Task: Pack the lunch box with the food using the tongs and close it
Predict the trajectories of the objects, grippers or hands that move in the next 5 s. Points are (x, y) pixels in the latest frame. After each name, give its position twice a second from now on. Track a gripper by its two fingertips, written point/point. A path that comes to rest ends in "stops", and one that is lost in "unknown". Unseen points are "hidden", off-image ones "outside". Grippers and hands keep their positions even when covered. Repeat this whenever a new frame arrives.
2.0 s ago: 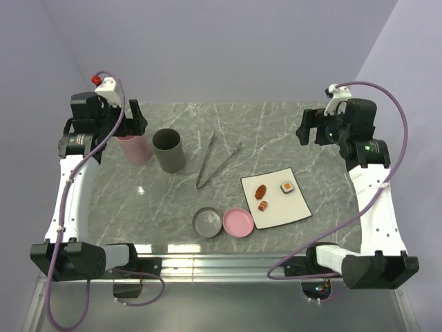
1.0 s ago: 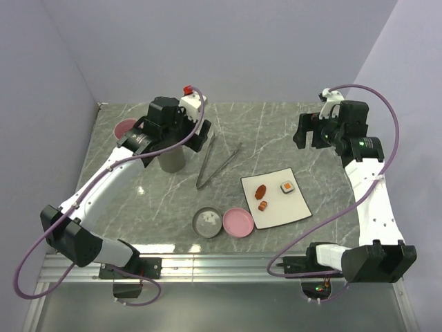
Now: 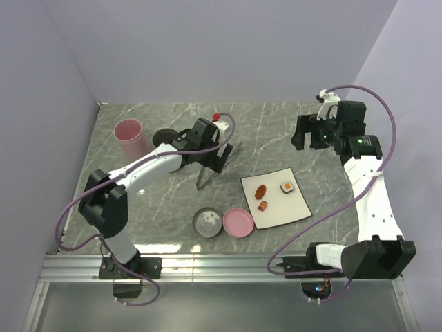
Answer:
metal tongs: (215, 162) (215, 162) (215, 162) (216, 160) (216, 160) (216, 160) (222, 154) (228, 151) (231, 154) (230, 160) (231, 167)
robot's left gripper: (203, 156)/(222, 167) (200, 169)/(218, 180) (197, 172)/(215, 183) (203, 167)/(221, 177) (204, 162)/(220, 170) (207, 164)/(218, 171) (217, 150)/(226, 156) (225, 153)/(231, 158) (228, 156)/(233, 161) (231, 162)/(235, 167) (233, 168)/(236, 174)
robot's right gripper: (292, 140)/(315, 137) (292, 140)/(315, 137) (291, 141)/(314, 137) (291, 141)/(313, 137) (291, 142)/(313, 138) (290, 142)/(313, 139) (287, 142)/(309, 136) (283, 152)/(303, 131) (250, 176)/(255, 147) (240, 176)/(240, 150) (238, 171)/(238, 158)

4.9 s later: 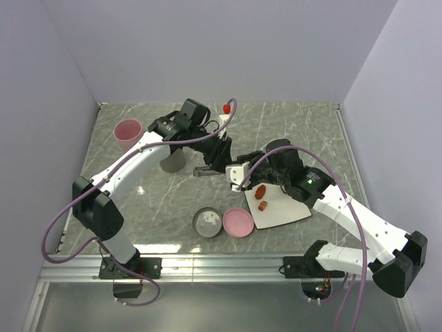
metal tongs: (231, 167) (231, 167) (231, 168) (225, 166) (224, 170) (252, 185) (258, 185) (261, 185) (260, 185) (253, 172) (213, 139)
sushi roll with orange centre: (287, 187) (287, 187) hidden hidden (287, 187) (287, 187) (287, 187) (288, 187) (286, 187) (282, 171) (243, 131)
robot's left gripper: (232, 168)/(236, 173) (233, 170)/(236, 176) (232, 171)/(235, 177) (222, 166)/(227, 174) (221, 167)/(226, 178) (247, 178)/(250, 193) (252, 178)/(255, 191) (257, 183)/(259, 193) (256, 185)/(257, 193) (249, 170)/(251, 178) (207, 139)/(212, 146)
robot's right gripper: (238, 171)/(237, 157) (239, 168)/(239, 162) (242, 175)/(241, 154) (258, 178)/(269, 150) (282, 144)/(307, 132) (297, 125)/(317, 127) (296, 121)/(315, 121) (296, 119)/(315, 118) (296, 118)/(314, 118) (295, 119)/(313, 117) (295, 124)/(313, 121)

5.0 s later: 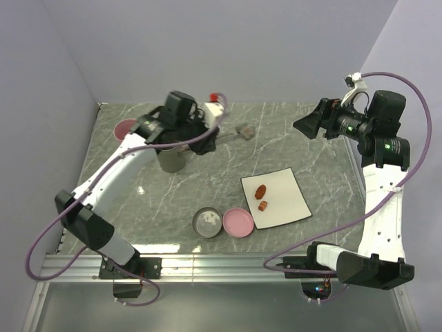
metal tongs: (216, 140) (152, 130) (119, 136) (102, 141) (101, 139) (99, 133) (137, 144) (188, 161) (217, 184) (230, 192) (238, 196)
sushi roll with orange centre: (246, 131) (176, 115) (142, 120) (125, 127) (123, 127) hidden hidden hidden hidden hidden hidden
robot's left gripper: (210, 141)/(215, 148) (145, 131)/(152, 134) (100, 139)/(108, 141) (97, 146)/(105, 148) (96, 146)/(104, 148) (94, 142)/(107, 145) (132, 129)/(142, 138) (183, 152)/(188, 163) (216, 184)/(221, 196) (222, 190)/(228, 201) (230, 196)/(235, 207)
robot's right gripper: (295, 123)/(313, 120) (291, 139)/(309, 136) (287, 151)/(305, 148) (283, 153)/(303, 150) (282, 149)/(303, 146) (281, 150)/(301, 147) (281, 149)/(300, 146) (281, 149)/(301, 146) (287, 146)/(307, 144) (288, 146)/(308, 144) (292, 143)/(312, 142)

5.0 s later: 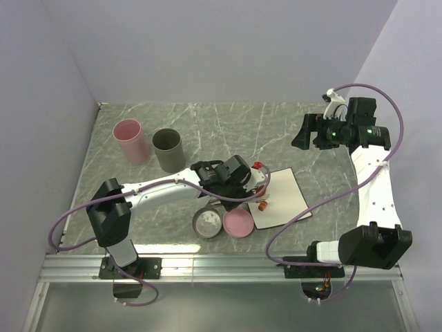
robot's left gripper: (230, 196)/(236, 207) (233, 197)/(238, 207) (232, 199)/(237, 208) (233, 198)/(236, 204) (233, 197)/(235, 201) (233, 192)/(235, 196) (233, 186)/(238, 196) (236, 183)/(239, 196) (236, 188)/(238, 200) (235, 192)/(236, 200) (236, 187)/(237, 194)

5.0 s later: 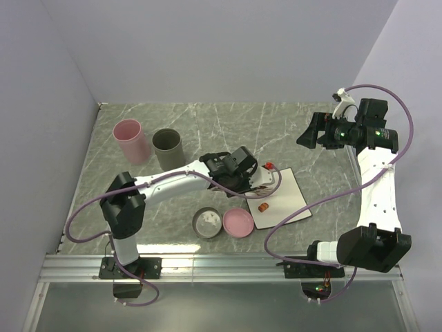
metal tongs: (239, 190) (238, 181) (205, 155) (171, 141) (148, 146) (144, 147) (158, 151) (196, 164) (231, 199) (235, 203) (238, 205)
oval red-brown chicken wing: (266, 190) (265, 181) (233, 149) (197, 131) (172, 137) (169, 142) hidden hidden hidden hidden hidden
robot's left gripper: (237, 186)/(238, 193) (237, 179)/(239, 186) (209, 155)/(213, 161) (164, 138)/(169, 143) (143, 148)/(149, 152) (137, 149)/(144, 154) (139, 141)/(148, 149) (196, 161)/(201, 172) (224, 198)/(227, 210) (226, 200)/(229, 212) (230, 204)/(233, 215)

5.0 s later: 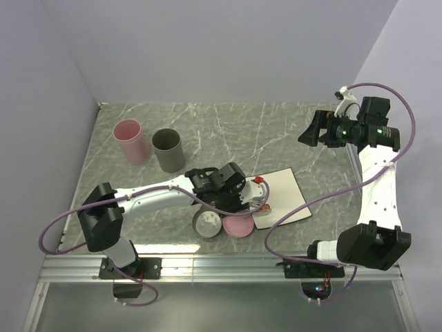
metal tongs: (238, 205) (239, 207) (237, 201) (208, 166) (153, 140) (139, 145) (140, 146) (141, 140) (194, 151) (248, 175) (270, 180)
small orange-brown meat piece: (265, 207) (265, 207) (266, 201) (238, 160) (178, 125) (165, 132) (166, 137) hidden hidden hidden hidden
robot's left gripper: (231, 204)/(233, 214) (232, 204)/(234, 212) (234, 197)/(236, 204) (209, 158)/(213, 163) (146, 142)/(152, 145) (135, 149)/(141, 152) (135, 152)/(142, 156) (135, 144)/(142, 148) (187, 148)/(192, 155) (246, 173)/(249, 182) (263, 178)/(266, 188)
robot's right gripper: (299, 139)/(319, 139) (300, 139)/(319, 139) (300, 138)/(319, 139) (300, 139)/(319, 140) (300, 139)/(318, 140) (299, 139)/(318, 140) (299, 139)/(318, 140) (299, 139)/(318, 140) (299, 139)/(318, 140) (313, 136)/(331, 140) (315, 135)/(333, 140)

